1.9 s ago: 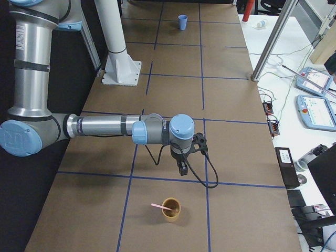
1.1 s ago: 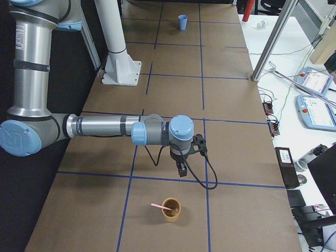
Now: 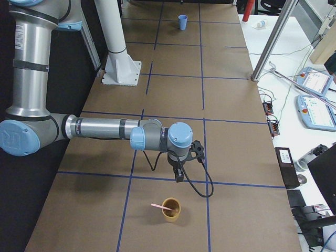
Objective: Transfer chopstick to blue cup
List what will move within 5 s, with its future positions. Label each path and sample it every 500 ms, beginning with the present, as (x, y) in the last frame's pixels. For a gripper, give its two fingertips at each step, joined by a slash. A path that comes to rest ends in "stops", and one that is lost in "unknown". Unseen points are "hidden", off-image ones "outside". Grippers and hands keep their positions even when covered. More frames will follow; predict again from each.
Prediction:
blue cup: (183, 23) (183, 23) (183, 23) (183, 23) (184, 25) (183, 41) (182, 57) (181, 64) (179, 68) stops
robot's left gripper: (182, 0)/(180, 4) (182, 9)/(182, 13) (182, 15)/(181, 19) (180, 19)/(180, 22) (183, 21)/(183, 21) (184, 31)/(184, 31) (179, 55)/(179, 55) (178, 63)/(178, 63) (177, 66)/(177, 66) (176, 67)/(177, 67) (178, 59)/(180, 63)

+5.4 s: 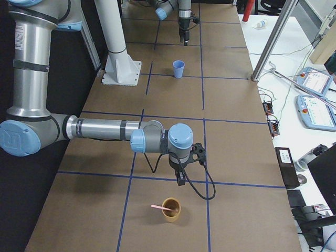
pink chopstick: (163, 208) hidden hidden hidden hidden (172, 182) (175, 144) (178, 114) (180, 88) (182, 63) (181, 54)
tan wooden cup: (171, 209) (171, 209) (171, 209) (173, 209) (177, 208) (180, 208) stops
robot's right gripper: (175, 163)/(179, 181) (169, 188)/(171, 209) (157, 196)/(156, 218) (158, 202)/(156, 216) (160, 202)/(160, 204) (160, 180)/(160, 182) (158, 139)/(157, 140) (181, 94)/(181, 95) (185, 56)/(185, 57) (181, 44)/(181, 45) (175, 44)/(174, 44)

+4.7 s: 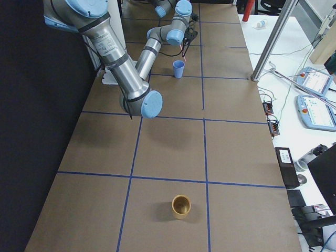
pink chopstick: (183, 52) (180, 55) (176, 58) (171, 60) hidden hidden (171, 60) stops
robot's left gripper: (181, 40)/(185, 43) (181, 40)/(185, 43) (181, 40)/(185, 43) (181, 39)/(185, 43) (179, 30)/(180, 34) (182, 11)/(180, 17) (184, 3)/(181, 6) outside/(186, 2) outside/(186, 2) outside outside
robot's right gripper: (179, 43)/(178, 44) (173, 45)/(173, 45) (175, 50)/(174, 51) (183, 50)/(176, 56) (191, 73)/(183, 83) (193, 106)/(189, 120) (190, 142)/(191, 158) (186, 160)/(188, 178) (181, 162)/(183, 181) stops

